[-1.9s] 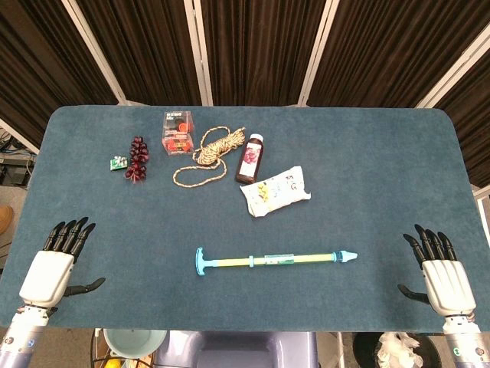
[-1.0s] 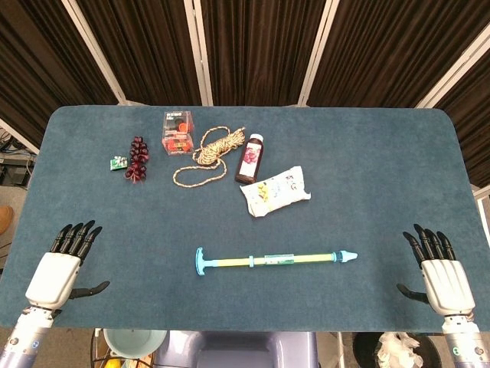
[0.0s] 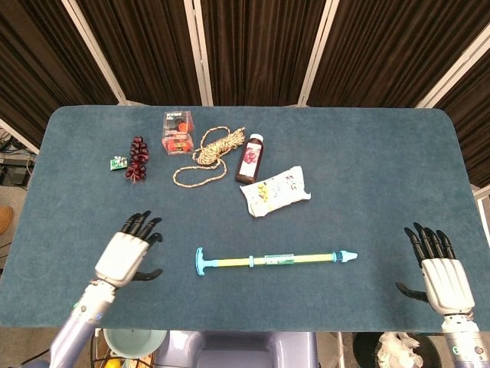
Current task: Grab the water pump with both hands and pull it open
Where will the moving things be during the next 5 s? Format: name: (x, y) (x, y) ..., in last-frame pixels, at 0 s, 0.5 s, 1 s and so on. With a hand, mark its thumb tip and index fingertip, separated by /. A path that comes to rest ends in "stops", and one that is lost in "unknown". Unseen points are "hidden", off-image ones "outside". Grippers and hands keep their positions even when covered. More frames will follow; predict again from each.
blue and yellow water pump: (276, 260) (276, 260) (276, 260) (274, 257) (273, 251) (291, 268) (299, 268) (302, 273) (300, 270) stops
left robot hand: (162, 271)/(162, 241) (207, 276)/(209, 249) (220, 273)/(221, 250) (222, 270)/(222, 253) (225, 274)/(227, 258) (235, 282)/(239, 266) (237, 281)/(241, 266) (239, 284)/(244, 268) (237, 281)/(242, 265) stops
right robot hand: (396, 283)/(405, 228) (397, 282)/(407, 226) (397, 281)/(407, 225) (396, 281)/(407, 225) (396, 281)/(407, 226) (392, 279)/(400, 232) (378, 270)/(382, 242) (372, 262)/(374, 243) (371, 261)/(373, 244) stops

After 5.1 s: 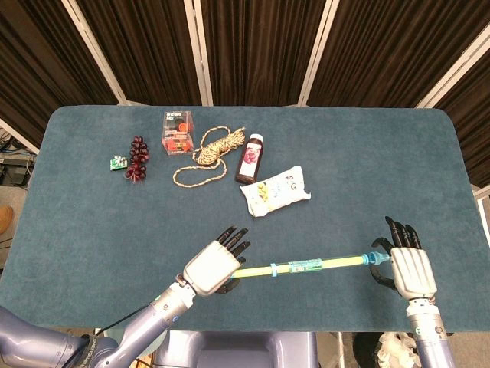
blue and yellow water pump: (302, 267) (302, 268) (300, 266) (297, 264) (299, 264) (302, 265) (304, 266) (302, 266) (304, 263) (307, 260) (312, 252)
left robot hand: (240, 279)/(243, 263) (240, 281)/(245, 265) (240, 278)/(244, 262) (237, 276)/(242, 260) (239, 276)/(243, 260) (241, 276)/(245, 260) (243, 278)/(247, 262) (243, 278)/(247, 261) (241, 277)/(245, 261) (236, 276)/(240, 259) (226, 273)/(229, 257)
right robot hand: (371, 264)/(372, 247) (371, 264)/(372, 241) (374, 263)/(375, 240) (376, 261)/(377, 238) (377, 262)/(379, 240) (377, 263)/(378, 245) (376, 265)/(376, 252) (374, 265)/(375, 252) (377, 261)/(379, 248) (387, 254)/(390, 241) (407, 242)/(412, 229)

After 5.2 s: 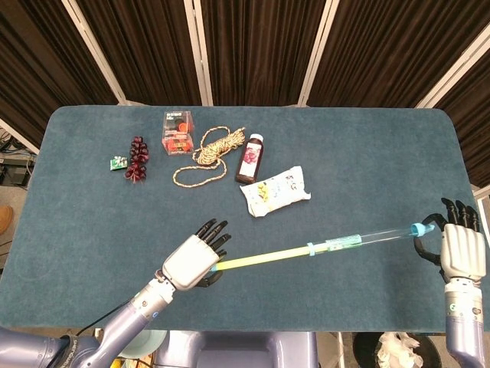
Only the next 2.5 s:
left robot hand: (222, 271)/(224, 256) (214, 270)/(216, 255) (207, 269)/(210, 254) (205, 269)/(207, 254) (202, 268)/(212, 245) (193, 279)/(209, 233)
right robot hand: (416, 237)/(423, 224) (426, 232)/(434, 219) (429, 232)/(436, 219) (430, 232)/(439, 219) (431, 233)/(439, 220) (426, 239)/(440, 209)

